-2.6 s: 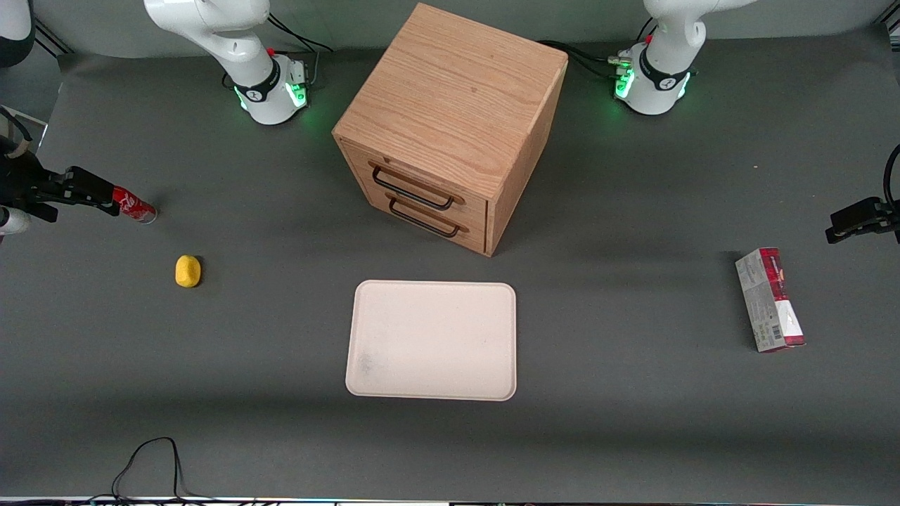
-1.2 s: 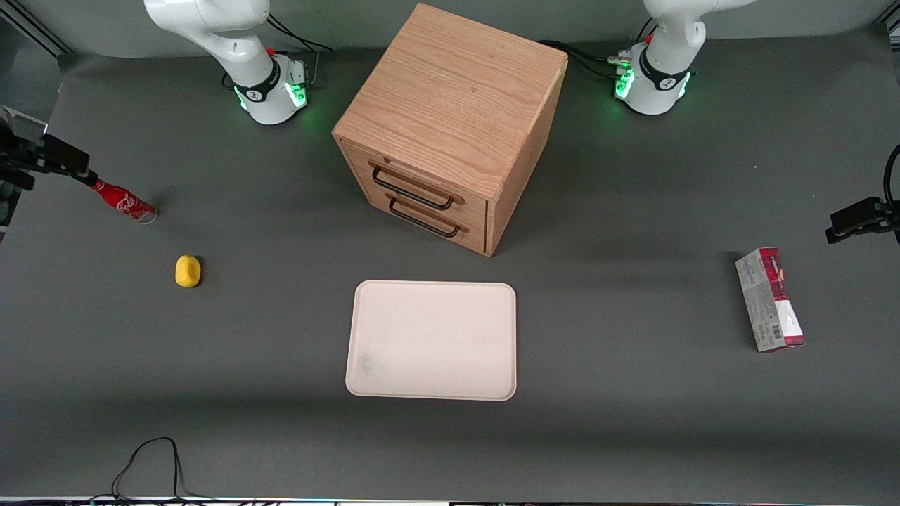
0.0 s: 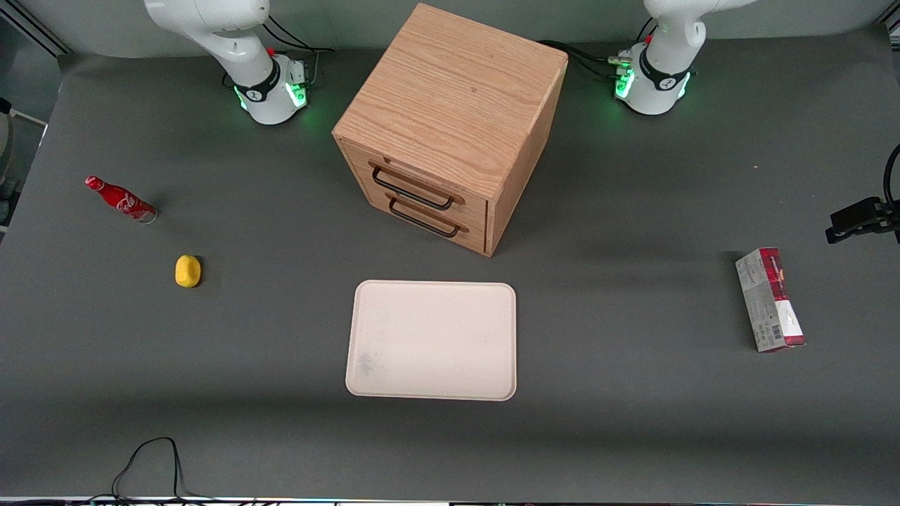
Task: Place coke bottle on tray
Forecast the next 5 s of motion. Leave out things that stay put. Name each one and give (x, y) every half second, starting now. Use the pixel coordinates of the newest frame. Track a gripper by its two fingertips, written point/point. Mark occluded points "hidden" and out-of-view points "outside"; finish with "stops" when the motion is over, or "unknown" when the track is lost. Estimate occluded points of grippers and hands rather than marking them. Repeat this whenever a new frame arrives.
red coke bottle: (125, 202) (125, 202) (125, 202) (125, 202) (125, 202) (125, 202) (96, 193) (46, 176) (8, 170) (58, 218) (205, 272)
gripper: outside/(7, 111) (4, 142)/(51, 137) (42, 175)/(84, 173) (73, 185)/(111, 183) (79, 189)/(117, 188) (94, 189)/(114, 189) (96, 187)/(109, 187) (14, 166)/(30, 165) outside outside/(5, 181) (209, 272)/(229, 262)

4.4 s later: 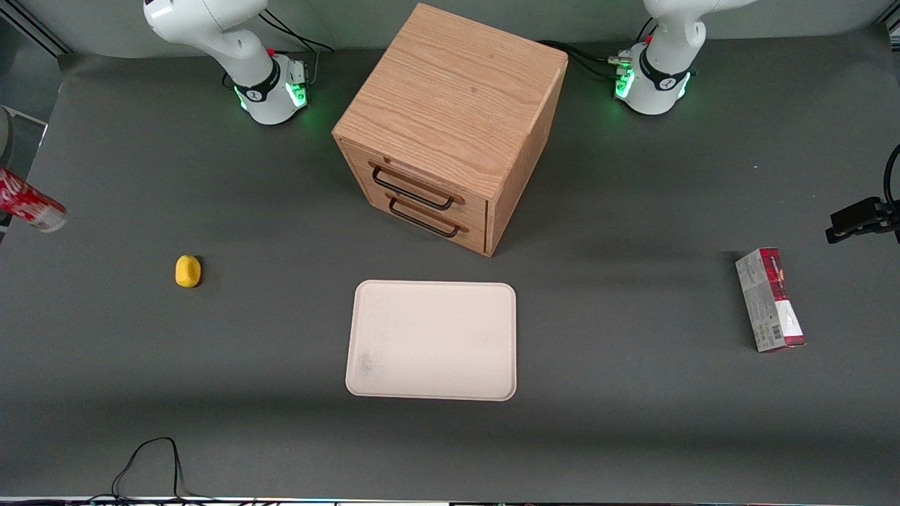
red coke bottle: (17, 197) (161, 266) (309, 288) (333, 315) (355, 340) (359, 349) (363, 356) stops
gripper: outside (142, 257)/(164, 247) (286, 272)/(305, 263) (312, 297)/(329, 290) (338, 337)/(353, 330) (346, 348)/(360, 342) (332, 355)/(373, 340) (304, 333)/(352, 316) (212, 264)/(270, 250) (108, 210)/(162, 205) (85, 189)/(137, 187)

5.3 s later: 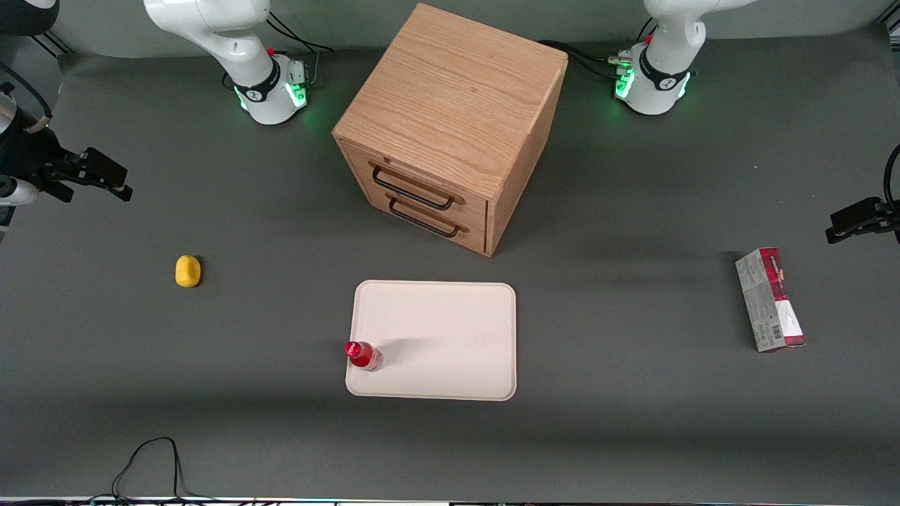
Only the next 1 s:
gripper: (75, 197)/(129, 197) (56, 212)/(111, 210) (63, 215)/(119, 213)

